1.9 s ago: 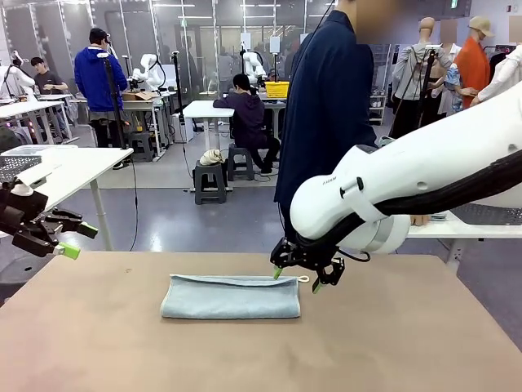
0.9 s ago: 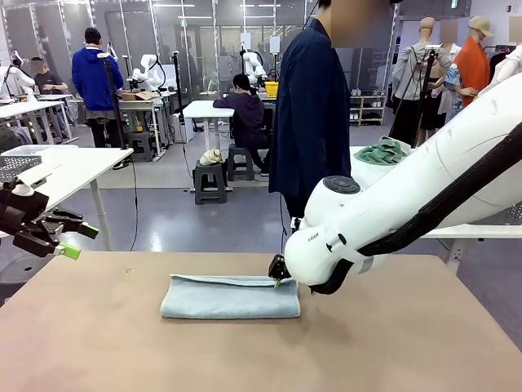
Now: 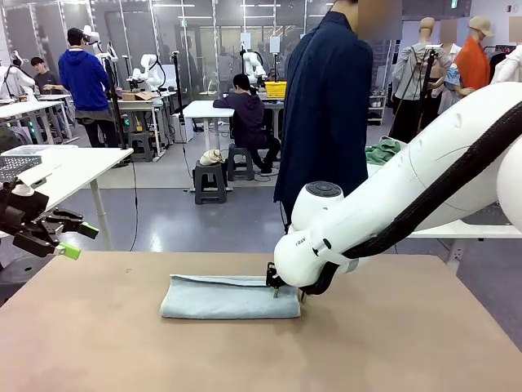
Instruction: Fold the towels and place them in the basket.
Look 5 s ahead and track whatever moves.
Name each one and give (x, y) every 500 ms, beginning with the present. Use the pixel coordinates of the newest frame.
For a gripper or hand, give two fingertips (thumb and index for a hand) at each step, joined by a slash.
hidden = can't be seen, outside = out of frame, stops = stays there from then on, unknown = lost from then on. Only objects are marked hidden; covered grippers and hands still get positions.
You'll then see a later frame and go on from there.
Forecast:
light blue towel: (232, 297) (232, 297) (232, 297) (233, 297) (250, 298) (262, 298) (258, 297) (246, 298) (235, 298) (230, 301) (228, 301)
green towel: (378, 154) (378, 154) (378, 154) (377, 153) (370, 141) (369, 140) (372, 147) hidden hidden (423, 138) hidden
hand on the left: outside outside outside (352, 189)/(348, 196) (365, 159)/(365, 165) (374, 131)/(378, 137) (374, 124)/(379, 130) outside outside (416, 109)/(422, 114) outside
hand on the right: outside outside (376, 146)/(387, 142) (376, 145)/(383, 142) (368, 127)/(375, 124) (365, 118)/(372, 117) (365, 122)/(373, 122) outside outside (389, 102)/(395, 100) outside
robot's right gripper: (301, 301)/(275, 295) (296, 301)/(281, 298) (288, 300)/(288, 299) (289, 300)/(287, 299) (309, 297)/(308, 297) (321, 291)/(320, 291) (306, 268)/(304, 268) (256, 280)/(254, 280) (226, 280)/(224, 280) (208, 288)/(207, 288) (212, 289)/(197, 287)

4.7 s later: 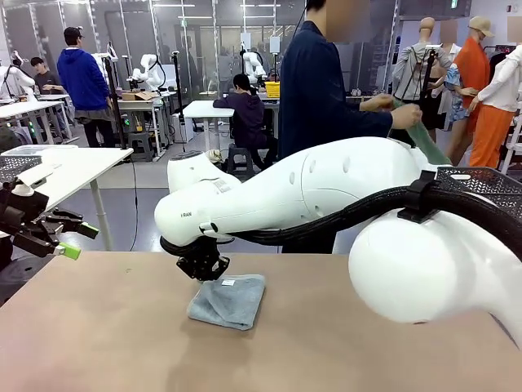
hand on the right: (389, 102)/(395, 100) outside outside outside outside outside outside outside (367, 145)/(376, 141) (369, 150)/(376, 148) outside
robot's right gripper: (208, 290)/(202, 289) (215, 288)/(193, 285) (225, 274)/(204, 269) (262, 284)/(239, 276) (268, 290)/(245, 282) (268, 290)/(246, 281) (268, 290)/(246, 281) (264, 295)/(242, 287) (264, 300)/(242, 294) (264, 304)/(242, 297) (265, 305)/(244, 298)

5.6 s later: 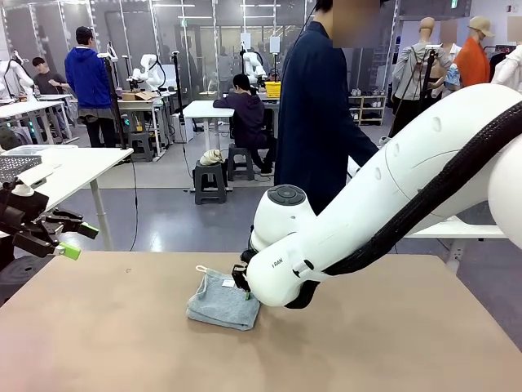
light blue towel: (228, 301) (228, 301) (228, 301) (244, 300) (305, 295) (359, 290) (391, 286) (417, 282) stops
green towel: hidden hidden hidden hidden (427, 176) (423, 182) (416, 192) (410, 200) stops
hand on the left: outside outside outside (387, 170)/(391, 176) (407, 171)/(413, 177) (421, 179)/(426, 185) (421, 191)/(423, 199) (415, 203)/(414, 212) (384, 211)/(380, 220) (352, 219)/(347, 229) (360, 220)/(350, 228)
robot's right gripper: (254, 300)/(251, 299) (254, 302)/(253, 301) (255, 302)/(253, 301) (261, 302)/(260, 301) (338, 292)/(337, 292) (410, 284)/(409, 284) (440, 273)/(437, 273) (451, 271)/(430, 268) (453, 253)/(429, 250) (460, 239)/(428, 234) (470, 236)/(434, 231)

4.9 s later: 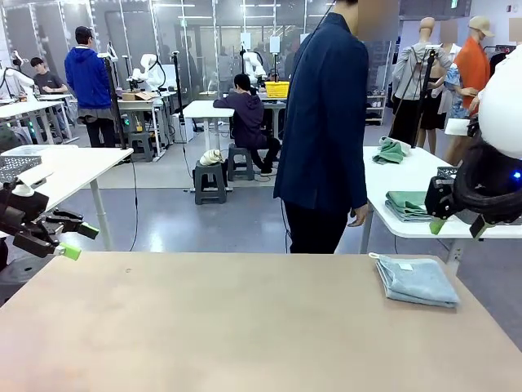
white towel: (396, 147) (396, 147) (396, 147) (397, 136) (408, 120) (262, 183) (248, 203) (244, 241) (243, 299) (242, 336) (243, 333)
hand on the left: (360, 218)/(352, 226) (356, 228)/(346, 236) (353, 212)/(345, 220) (343, 192)/(338, 201) (342, 155)/(342, 164) (258, 154)/(259, 163) (218, 166)/(219, 180) (187, 168)/(183, 188) (185, 222)/(179, 243) (191, 271)/(186, 288) (188, 253)/(183, 267)
hand on the right: outside outside (360, 141)/(365, 137) (392, 125)/(397, 122) (389, 103)/(396, 100) (266, 148)/(268, 156) (276, 172)/(276, 183) (306, 171)/(309, 184) (314, 227)/(319, 236) (305, 280)/(310, 286) (306, 254)/(310, 260)

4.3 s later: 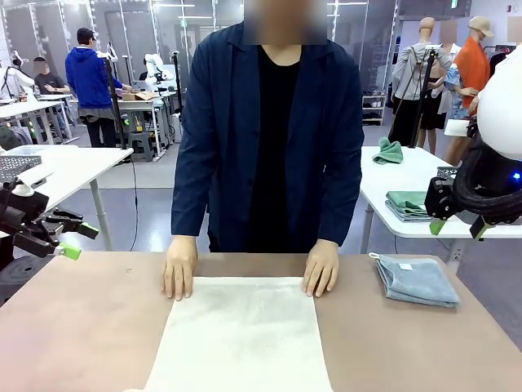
hand on the left: (193, 278)/(188, 296) (189, 260)/(184, 276) (185, 242)/(181, 255) (182, 225)/(178, 234) (251, 234)/(245, 242) outside outside outside outside outside outside
hand on the right: (304, 290)/(310, 296) (306, 264)/(310, 270) (307, 238)/(310, 245) (308, 212)/(311, 220) (308, 196)/(310, 203) outside outside outside outside outside outside
robot's left gripper: (80, 255)/(97, 236) (80, 255)/(97, 236) (80, 255)/(97, 236) (82, 248)/(99, 228) (125, 229)/(137, 207) (151, 262)/(162, 236) (145, 284)/(156, 257) (145, 297)/(160, 267) (143, 298)/(159, 268) (143, 311)/(160, 278) (139, 352)/(156, 314)
robot's right gripper: (471, 236)/(435, 231) (471, 236)/(435, 231) (471, 236)/(435, 231) (459, 232)/(424, 230) (370, 207)/(346, 219) (298, 237)/(292, 260) (317, 285)/(317, 309) (322, 288)/(325, 313) (324, 287)/(326, 312) (323, 297)/(325, 322) (321, 320)/(325, 360)

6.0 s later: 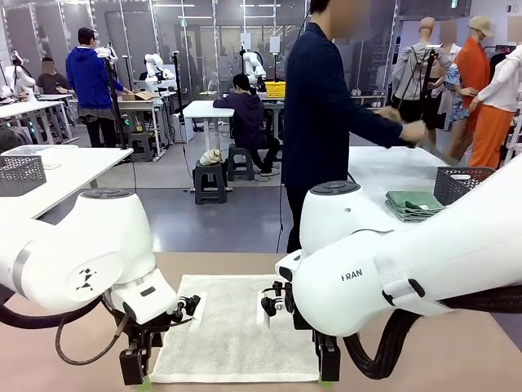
white towel: (244, 330) (244, 330) (244, 330) (244, 330) (244, 330) (244, 330) (243, 330) (242, 330) (242, 325) (241, 311) (242, 305)
green towel: (430, 148) (412, 158) (394, 169) (387, 173) (388, 173) (387, 171) (383, 166) (379, 159) (381, 166) stops
hand on the left: (423, 128)/(426, 136) (419, 144)/(420, 152) (415, 160)/(415, 168) (420, 168)/(418, 176) (419, 174)/(417, 182) (386, 173)/(382, 182) (364, 175)/(359, 183) (359, 179)/(354, 187) (351, 179)/(346, 187) (355, 172)/(351, 180) (383, 163)/(380, 171)
hand on the right: (393, 117)/(400, 119) outside outside outside outside outside (367, 152)/(378, 151) (373, 142)/(383, 144) (382, 157)/(389, 160) (378, 167)/(385, 171) outside
robot's left gripper: (146, 387)/(160, 347) (154, 387)/(166, 347) outside/(167, 353) outside/(167, 355) outside/(167, 358) outside/(166, 362) (158, 382)/(162, 371) (160, 376)/(161, 372) (162, 358)/(163, 354) (163, 319)/(164, 316) (170, 291)/(171, 288)
robot's right gripper: (318, 347)/(323, 389) (321, 355)/outside (321, 355)/outside (319, 356)/outside (319, 363)/outside (318, 363)/outside (318, 371)/(319, 383) (318, 372)/(318, 378) (316, 367)/(317, 372) (314, 327)/(314, 332) (312, 295)/(312, 299)

